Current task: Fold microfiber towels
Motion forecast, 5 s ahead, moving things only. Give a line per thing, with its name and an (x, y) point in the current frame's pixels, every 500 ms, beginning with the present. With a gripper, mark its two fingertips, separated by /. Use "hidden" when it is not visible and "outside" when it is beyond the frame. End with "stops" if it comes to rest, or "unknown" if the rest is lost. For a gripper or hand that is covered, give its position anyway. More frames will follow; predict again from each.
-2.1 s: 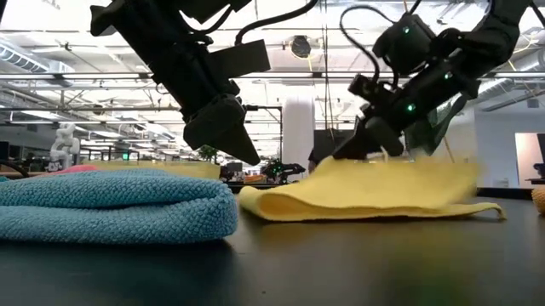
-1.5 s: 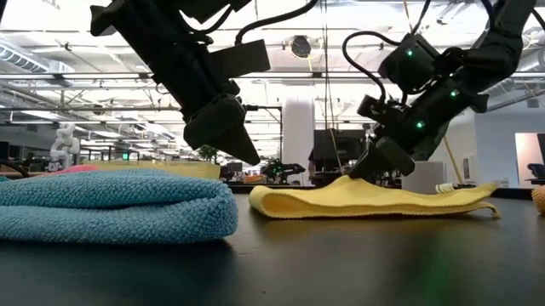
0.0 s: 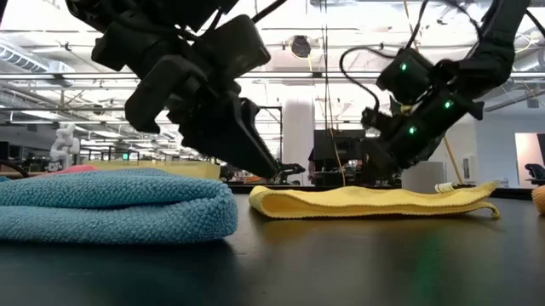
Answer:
yellow microfiber towel: (367, 202) (365, 202) (361, 202) (359, 202) (359, 202) (361, 202) (363, 200) (359, 189) (350, 184) (358, 195) (364, 193)
blue microfiber towel: (111, 207) (111, 207) (112, 207) (111, 207) (112, 207) (116, 208) (119, 209) (117, 208) (115, 207) (119, 209) (130, 211)
left gripper: (272, 177)/(279, 172) (264, 190)/(275, 185) (251, 213)/(265, 207) (258, 195)/(271, 190) (247, 196)/(267, 191) (239, 208)/(260, 203) (261, 198)/(273, 193) (280, 159)/(286, 154) (272, 131)/(279, 126) (241, 174)/(279, 166) (234, 201)/(287, 192)
right gripper: (363, 184)/(353, 181) (347, 175)/(339, 172) (354, 190)/(345, 187) (350, 173)/(341, 168) (354, 153)/(348, 147) (371, 148)/(364, 143) (419, 149)/(394, 143) (480, 178)/(430, 160) (470, 215)/(434, 192) (448, 204)/(436, 193) (429, 185)/(424, 179)

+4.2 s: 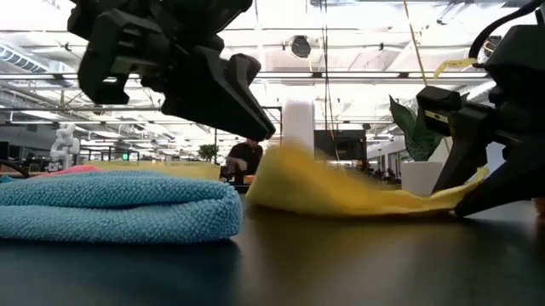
yellow microfiber towel: (349, 190) (364, 199) (364, 190) (363, 168) (352, 169) (353, 173) (363, 173) (379, 158) (371, 156) (373, 150) (375, 144)
blue microfiber towel: (115, 207) (121, 211) (135, 212) (148, 207) (157, 204) (160, 203) stops
left gripper: (265, 139)/(273, 133) (226, 197)/(284, 189) (240, 203)/(290, 195) (260, 196)/(284, 186) (266, 191)/(275, 184) (274, 186)/(277, 182) (281, 172)/(284, 167) (284, 134)/(287, 129) (290, 129)/(293, 125) (290, 120)/(294, 115) (291, 111)/(294, 106)
right gripper: (457, 212)/(433, 196) (442, 198)/(438, 191) (420, 177)/(416, 171) (407, 137)/(403, 132) (387, 146)/(383, 141) (400, 163)/(395, 158) (426, 169)/(421, 163) (460, 145)/(454, 138) (424, 132)/(418, 127) (439, 123)/(433, 117) (453, 113)/(447, 107)

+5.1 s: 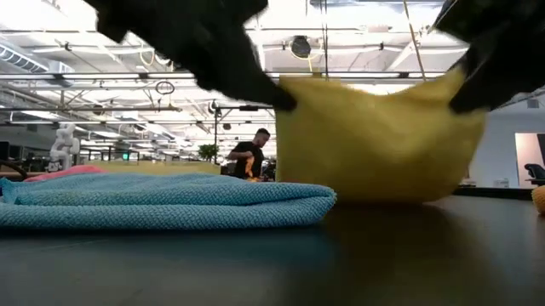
yellow microfiber towel: (376, 143) (383, 157) (391, 172) (392, 176) (413, 183) (418, 180) (426, 184) (437, 190) (441, 193) (428, 193) (395, 194)
left gripper: (291, 109)/(295, 104) (299, 127)/(302, 122) (307, 145)/(310, 141) (311, 144)/(314, 140) (309, 155)/(312, 151) (308, 163)/(312, 159) (297, 174)/(301, 171) (283, 187)/(287, 184) (272, 192)/(276, 189) (264, 178)/(269, 174) (258, 142)/(263, 138)
right gripper: (456, 111)/(450, 105) (445, 130)/(439, 124) (434, 149)/(428, 143) (435, 162)/(430, 157) (442, 169)/(437, 164) (439, 158)/(434, 154) (451, 166)/(445, 163) (467, 181)/(461, 178) (453, 162)/(447, 158) (411, 148)/(403, 144) (361, 175)/(346, 172)

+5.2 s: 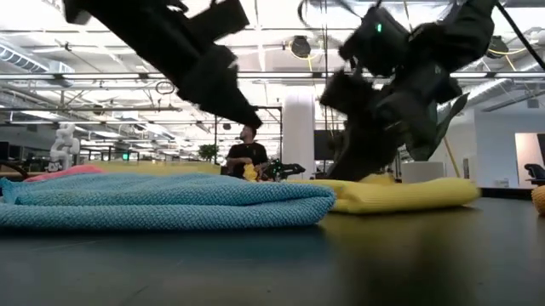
yellow microfiber towel: (381, 195) (383, 195) (384, 195) (385, 195) (385, 196) (382, 197) (376, 197) (370, 198) (361, 197) (358, 197) (341, 195)
left gripper: (256, 128)/(261, 123) (274, 166)/(286, 162) (284, 187)/(298, 184) (314, 184)/(328, 179) (315, 190)/(331, 183) (300, 193)/(316, 187) (296, 191)/(312, 186) (292, 189)/(307, 186) (277, 192)/(291, 189) (283, 190)/(296, 186) (278, 183)/(287, 179)
right gripper: (341, 185)/(324, 183) (398, 187)/(377, 184) (434, 188)/(409, 184) (402, 177)/(389, 173) (380, 174)/(376, 169) (376, 176)/(372, 172) (369, 176)/(365, 172) (362, 177)/(357, 172) (354, 183)/(349, 179) (382, 162)/(375, 158) (371, 169)/(364, 166)

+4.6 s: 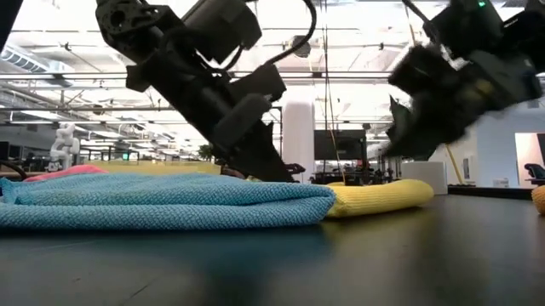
yellow microfiber towel: (358, 197) (336, 195) (337, 193) (338, 192) (338, 192) (339, 192) (338, 192) (338, 192) (337, 191) (332, 180) (351, 182)
left gripper: (285, 189)/(298, 185) (276, 182)/(284, 178) (278, 169)/(285, 165) (280, 156)/(286, 151) (279, 157)/(285, 152) (278, 160)/(284, 155) stops
right gripper: (389, 156)/(381, 152) (366, 173)/(360, 169) (382, 171)/(368, 166) (397, 169)/(376, 163) (398, 172)/(381, 166) (396, 182)/(384, 174) (395, 204)/(383, 191) (398, 187)/(384, 180) (394, 186)/(381, 178) (375, 150)/(370, 144) (390, 147)/(385, 141)

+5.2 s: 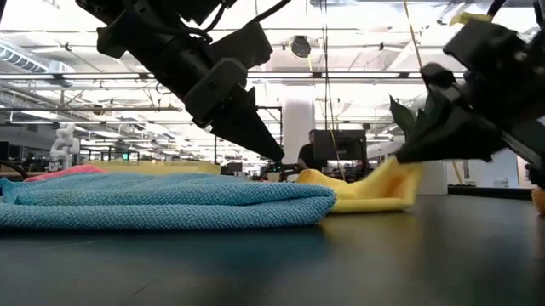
yellow microfiber towel: (361, 190) (364, 190) (367, 193) (369, 192) (383, 182) (389, 191) (388, 192) (384, 190) (378, 188) (359, 181) (307, 192)
left gripper: (278, 161)/(284, 156) (278, 161)/(284, 156) (278, 161)/(284, 156) (278, 161)/(284, 156) (278, 161)/(284, 156) (301, 171)/(306, 166) (301, 190)/(312, 184) (305, 196)/(310, 191) (301, 196)/(307, 191) (267, 193)/(272, 190) (238, 194)/(244, 190)
right gripper: (400, 162)/(396, 156) (406, 167)/(400, 158) (433, 181)/(414, 168) (415, 184)/(411, 177) (429, 157)/(425, 151) (441, 177)/(436, 170) (440, 178)/(435, 171) (435, 173)/(431, 166) (435, 173)/(430, 167) (431, 170)/(427, 164) (435, 173)/(429, 166)

